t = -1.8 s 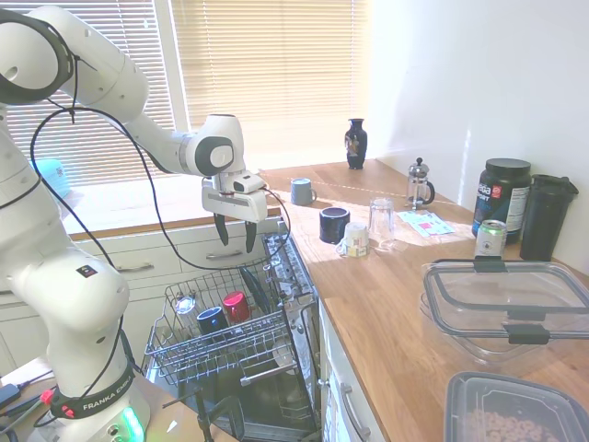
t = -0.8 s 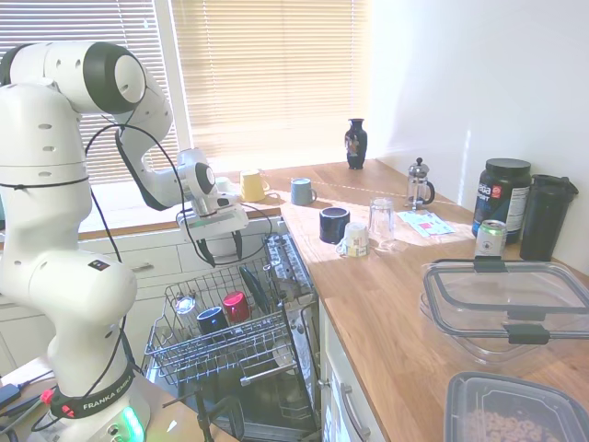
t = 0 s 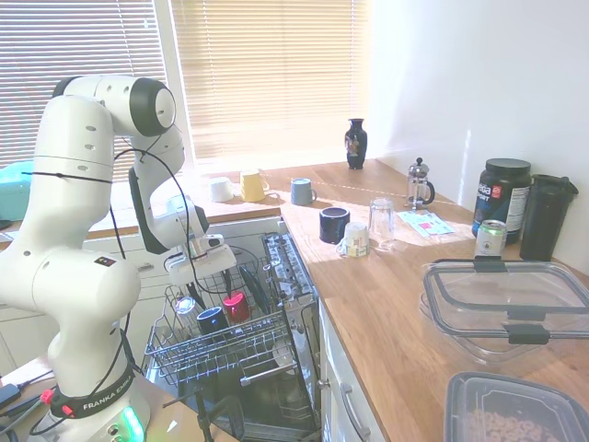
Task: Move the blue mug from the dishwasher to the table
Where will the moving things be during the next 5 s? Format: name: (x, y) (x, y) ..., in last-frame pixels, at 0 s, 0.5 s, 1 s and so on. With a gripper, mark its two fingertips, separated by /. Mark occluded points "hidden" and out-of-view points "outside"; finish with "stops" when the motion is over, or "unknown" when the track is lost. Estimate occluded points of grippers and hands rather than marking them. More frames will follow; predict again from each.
dark blue mug: (214, 324) (214, 324) (214, 324) (214, 324) (214, 324) (215, 323) (216, 321) (216, 319) (218, 311) (222, 293) (224, 263)
gripper: (229, 294)/(205, 303) (227, 308)/(203, 317) (228, 317)/(204, 326) (233, 324)/(209, 334) (233, 327)/(209, 337) (232, 328)/(212, 336) (229, 328)/(218, 332) (225, 330)/(222, 331) (225, 320)/(223, 321) (221, 293)/(218, 294) (218, 264)/(216, 265)

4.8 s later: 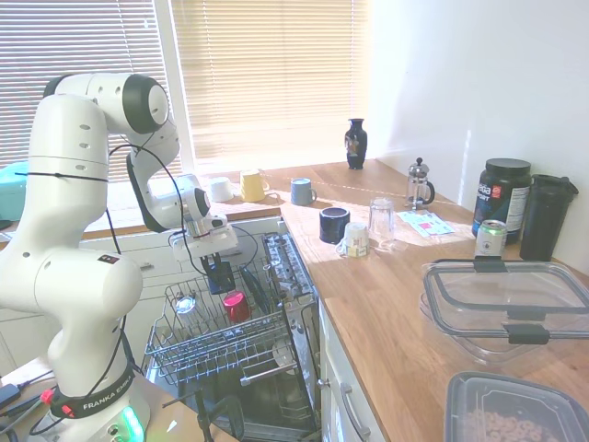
dark blue mug: (221, 277) (229, 242) (245, 223) (266, 215) (288, 207) (292, 212) (298, 216) (309, 214) stops
gripper: (219, 277)/(217, 278) (223, 241)/(221, 242) (242, 215)/(240, 215) (264, 204)/(262, 203) (281, 209)/(279, 209) (284, 215)/(282, 214) (290, 224)/(288, 223) (305, 221)/(302, 221) (303, 222)/(301, 222) (301, 228)/(296, 227) (296, 218)/(284, 216)

